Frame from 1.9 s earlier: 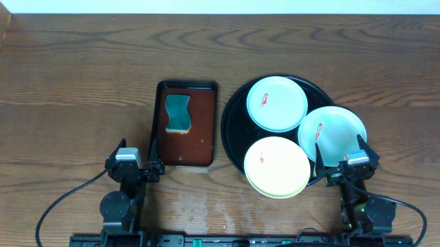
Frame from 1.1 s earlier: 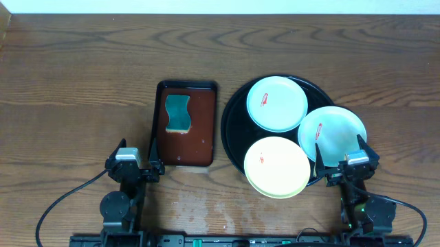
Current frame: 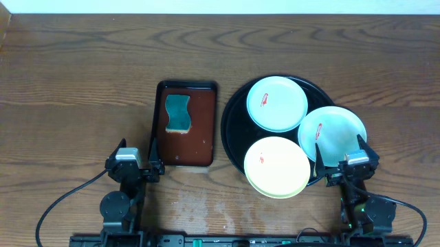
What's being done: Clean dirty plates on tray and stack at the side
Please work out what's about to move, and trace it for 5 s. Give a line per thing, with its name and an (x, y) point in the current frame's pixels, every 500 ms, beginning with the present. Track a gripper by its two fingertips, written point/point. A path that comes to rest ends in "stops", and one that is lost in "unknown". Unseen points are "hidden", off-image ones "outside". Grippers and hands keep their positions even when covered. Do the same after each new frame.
robot's left gripper: (126, 138)/(155, 139) (126, 138)/(155, 139) (126, 138)/(155, 139) (126, 138)/(155, 139) (126, 138)/(155, 139) (125, 137)/(155, 139) (132, 137)/(161, 140) (134, 105)/(165, 106) (141, 71)/(170, 69) (145, 81)/(168, 78) (151, 85)/(171, 83)
robot's right gripper: (317, 144)/(356, 136) (317, 144)/(356, 136) (317, 144)/(356, 136) (317, 144)/(356, 136) (317, 144)/(356, 136) (310, 146)/(348, 135) (304, 150)/(339, 136) (312, 113)/(347, 105) (315, 85)/(332, 85) (316, 94)/(328, 95) (303, 98)/(311, 99)

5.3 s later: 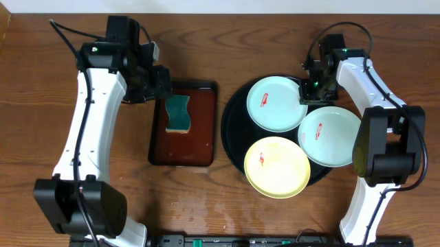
green and yellow sponge: (178, 114) (178, 114) (178, 114) (178, 114) (178, 114) (178, 114) (178, 114) (178, 114) (177, 112) (175, 105) (173, 98)
robot's left gripper: (155, 87)/(174, 85) (157, 86)/(174, 84) (155, 84)/(172, 82) (162, 92)/(178, 90) (166, 104)/(181, 102) (169, 107)/(184, 105) (169, 108)/(183, 106) (173, 109)/(183, 107) (173, 111)/(183, 109) (176, 104)/(178, 104) (172, 86)/(174, 86)

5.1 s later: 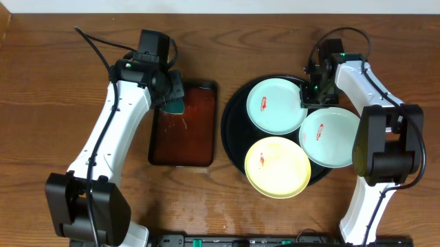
green and yellow sponge: (173, 97) (178, 97) (179, 95) (175, 82) (169, 65) (163, 59) (163, 58) (163, 59) (164, 59) (165, 68) (165, 73)
robot's left gripper: (172, 86)/(174, 86) (178, 87)/(180, 86) (178, 85)/(180, 85) (179, 83)/(181, 83) (166, 58)/(169, 58) (165, 55)/(168, 54) (165, 54)/(168, 53) (165, 56)/(168, 56) (166, 54)/(168, 54) (167, 64)/(170, 64) (163, 64)/(165, 63)

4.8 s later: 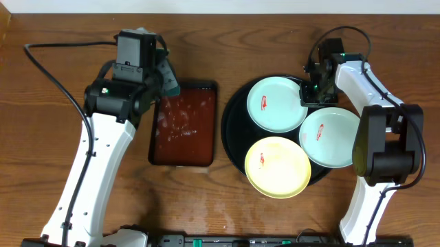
green and yellow sponge: (166, 73) (164, 73) (172, 75) (193, 77) (246, 80) (262, 94) (260, 98) (261, 101) (262, 100) (267, 97) (276, 90)
robot's left gripper: (163, 65)/(166, 65) (162, 64)/(164, 63) (167, 71)/(169, 70) (187, 64)/(190, 63) (253, 71)/(255, 71) (263, 85)/(265, 85) (259, 90)/(261, 90) (261, 93)/(262, 93) (264, 94)/(266, 94) (275, 100)/(276, 100) (276, 89)/(278, 89)

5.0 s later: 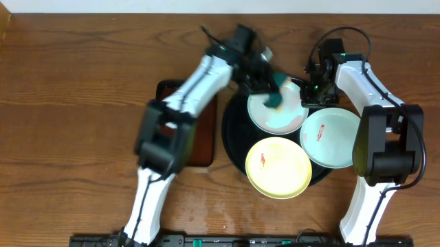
green and yellow sponge: (276, 90) (193, 82) (169, 91) (165, 92) (160, 93) (147, 94) (134, 95) (121, 97) (116, 98) stops
light blue plate: (278, 106) (277, 106) (276, 106) (278, 99) (273, 93) (241, 90) (209, 87) (188, 75) (185, 68) (187, 81) (230, 92)
robot's left gripper: (273, 85)/(275, 85) (189, 72)/(191, 72) (171, 79)/(174, 79) (165, 80)/(168, 80) (164, 80)/(166, 80) (151, 80)/(153, 80) (140, 83)/(142, 83) (113, 86)/(115, 85) stops
robot's right gripper: (306, 105)/(306, 105) (305, 106)/(306, 106) (304, 106)/(304, 106) (307, 98)/(307, 98) (312, 83)/(312, 83) (294, 76)/(294, 76) (242, 73)/(242, 73) (210, 65)/(210, 65) (204, 57)/(204, 57) (207, 70)/(207, 70) (242, 63)/(242, 63)

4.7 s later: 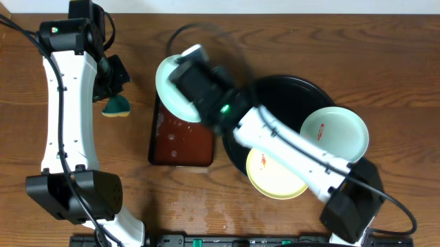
green and yellow sponge: (116, 98) (117, 98) (117, 98) (118, 97) (118, 97) (118, 97) (118, 97) (123, 96) (131, 95) (135, 93) (157, 83)
light blue plate: (188, 89) (258, 94) (327, 100) (397, 106) (394, 111) (391, 116) stops
light blue plate: (334, 137) (334, 137) (334, 137) (334, 137) (334, 137) (334, 137) (334, 137) (316, 117) (292, 104) (277, 105) (274, 105)
robot's left gripper: (114, 86)/(116, 85) (114, 86)/(116, 85) (114, 86)/(116, 85) (116, 86)/(118, 85) (116, 86)/(118, 85) (116, 86)/(118, 85) (116, 86)/(118, 85) (116, 86)/(118, 85) (130, 83)/(132, 83) (132, 82)/(135, 81) (158, 68)/(160, 68)
robot's right gripper: (213, 72)/(213, 72) (282, 58)/(282, 58) (407, 77)/(407, 77) (429, 123)/(429, 123) (416, 119)/(425, 125) (369, 127)/(381, 131) (364, 139)/(371, 141) (360, 117)/(360, 117) (319, 111)/(319, 111) (300, 106)/(309, 108) (306, 110)/(310, 111)

